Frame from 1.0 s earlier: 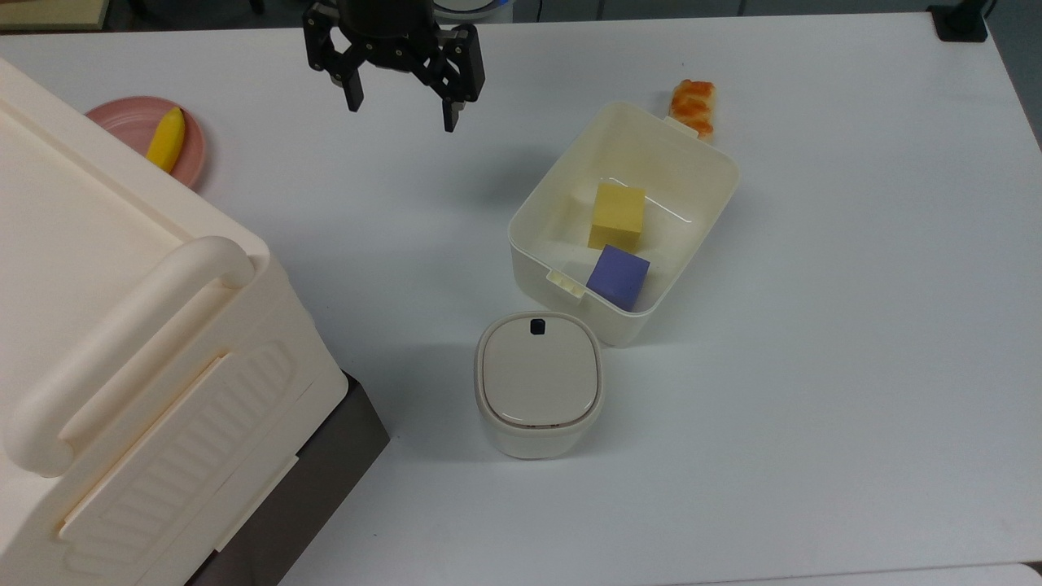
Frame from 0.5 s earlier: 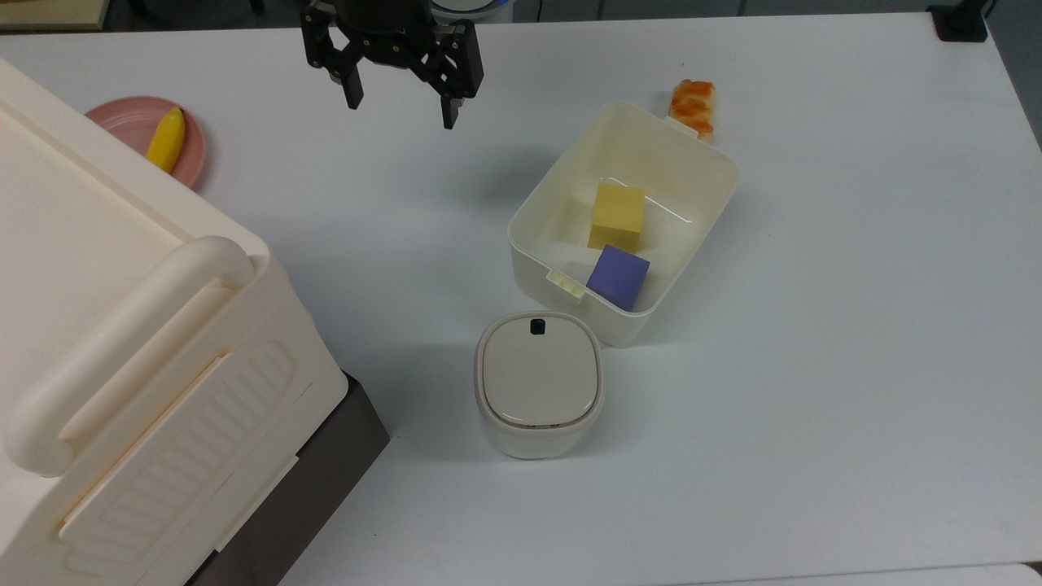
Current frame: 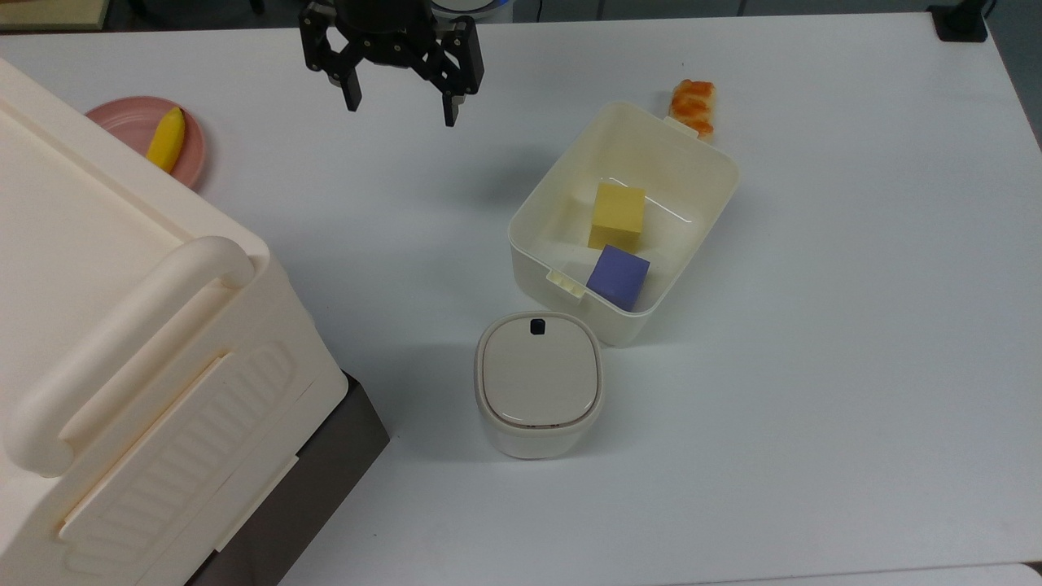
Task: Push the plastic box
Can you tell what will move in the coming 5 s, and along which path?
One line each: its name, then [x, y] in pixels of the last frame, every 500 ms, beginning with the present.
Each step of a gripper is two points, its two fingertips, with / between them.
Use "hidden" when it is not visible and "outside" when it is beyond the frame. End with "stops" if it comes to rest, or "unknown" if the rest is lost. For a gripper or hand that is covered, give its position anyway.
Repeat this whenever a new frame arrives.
cream plastic box: [622, 221] [622, 221] [622, 221] [622, 221] [622, 221] [622, 221] [622, 221] [630, 227] [647, 239] [657, 246] [661, 248]
yellow cube: [617, 216] [617, 216] [617, 216] [617, 216] [617, 216] [617, 216] [617, 216] [627, 221] [642, 232] [652, 239] [656, 242]
blue cube: [617, 278] [617, 278] [617, 278] [617, 278] [617, 278] [617, 278] [617, 278] [625, 283] [641, 295] [650, 303] [652, 305]
gripper: [359, 105]/[447, 118] [357, 89]/[447, 77] [393, 101]/[467, 68] [451, 124]/[508, 77] [491, 171]/[537, 123] [490, 178]/[534, 130] [509, 197]/[548, 148] [522, 214]/[562, 167] [540, 220]/[582, 175] [545, 234]/[588, 191] [546, 229]/[591, 187]

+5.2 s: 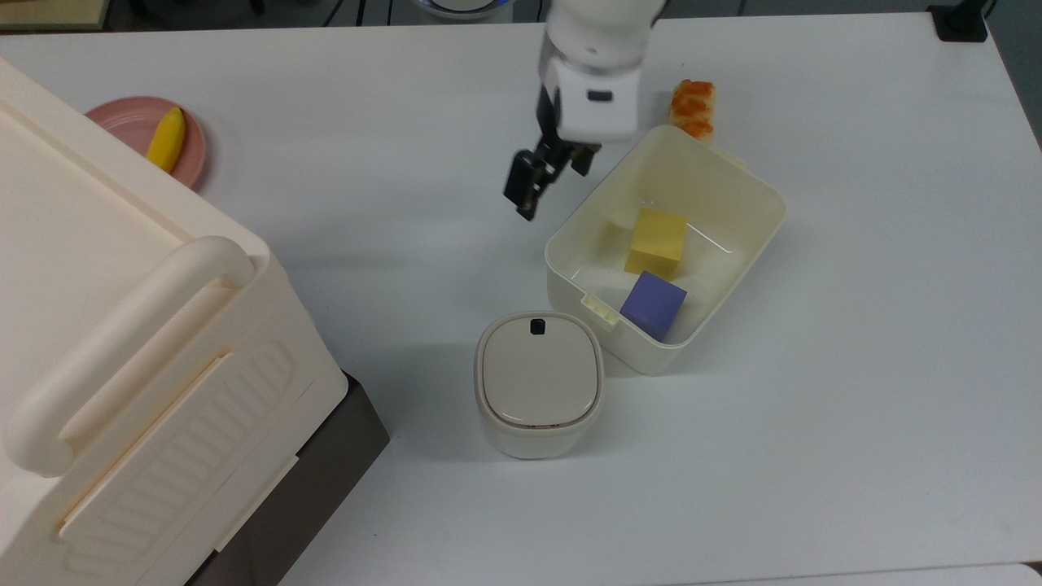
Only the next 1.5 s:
gripper: [530, 215]/[579, 175] [411, 138]/[484, 110] [381, 100]/[471, 101] [360, 87]/[446, 101]

